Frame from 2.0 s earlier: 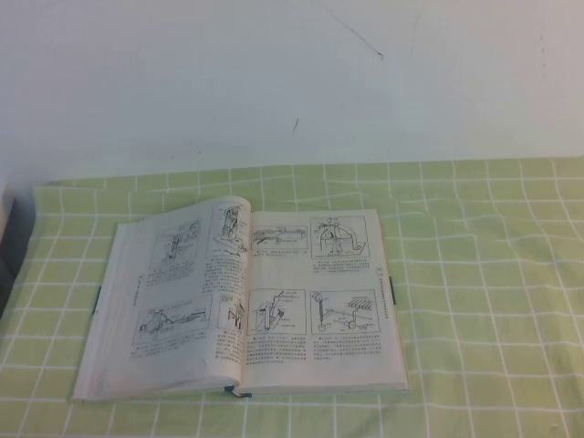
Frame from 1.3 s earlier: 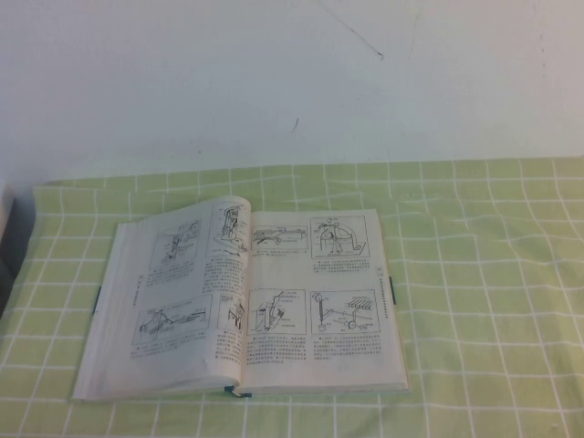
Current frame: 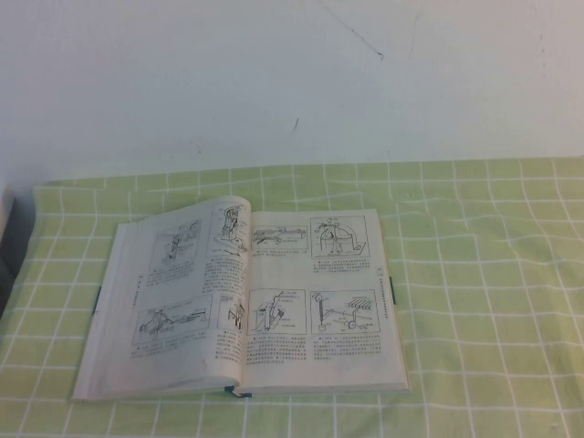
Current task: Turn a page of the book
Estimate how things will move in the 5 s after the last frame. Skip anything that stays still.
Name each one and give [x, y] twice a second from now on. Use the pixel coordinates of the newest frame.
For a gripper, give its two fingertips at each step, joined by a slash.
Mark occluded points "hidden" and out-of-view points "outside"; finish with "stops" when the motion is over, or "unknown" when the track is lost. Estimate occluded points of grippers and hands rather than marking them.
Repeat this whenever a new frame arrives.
printed book page: [320, 297] [320, 297] [320, 297] [320, 297] [320, 297] [320, 297] [320, 297] [320, 297] [319, 296] [318, 293] [313, 287]
robot's left gripper: outside outside outside outside [160, 265]/[160, 265] [221, 280]/[221, 280] [216, 301]/[216, 301] [217, 300]/[217, 300] [217, 300]/[217, 300] [219, 301]/[219, 301] [257, 268]/[257, 268]
robot's right gripper: outside outside outside outside [568, 297]/[568, 297] [390, 290]/[404, 280] [368, 298]/[390, 294] [370, 303]/[393, 302] [339, 280]/[360, 283] [349, 310]/[370, 313] [312, 280]/[329, 287]

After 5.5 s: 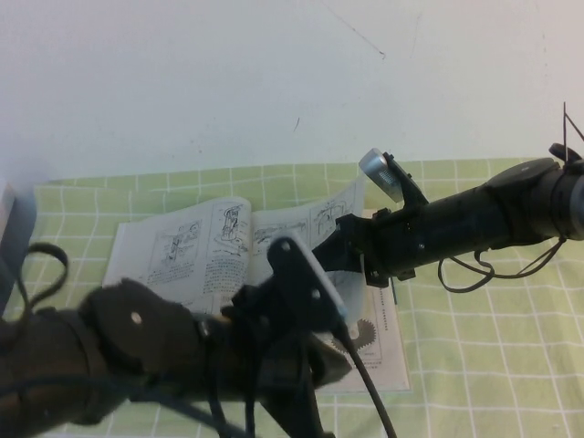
printed book page: [308, 281] [305, 275] [302, 270] [271, 264] [224, 266] [196, 284] [188, 292] stops
robot's left gripper: [344, 369]/[344, 369] [345, 391]/[345, 391] [319, 340]/[320, 340] [303, 324]/[303, 324] [234, 303]/[235, 303] [204, 302]/[205, 302] [299, 336]/[300, 336] [242, 335]/[243, 335] [13, 291]/[14, 291] outside outside
robot's right gripper: [306, 265]/[322, 274] [303, 254]/[318, 266] [301, 253]/[317, 265] [330, 229]/[346, 227] [374, 329]/[374, 329] [358, 354]/[358, 354] [473, 283]/[473, 283] outside outside outside outside

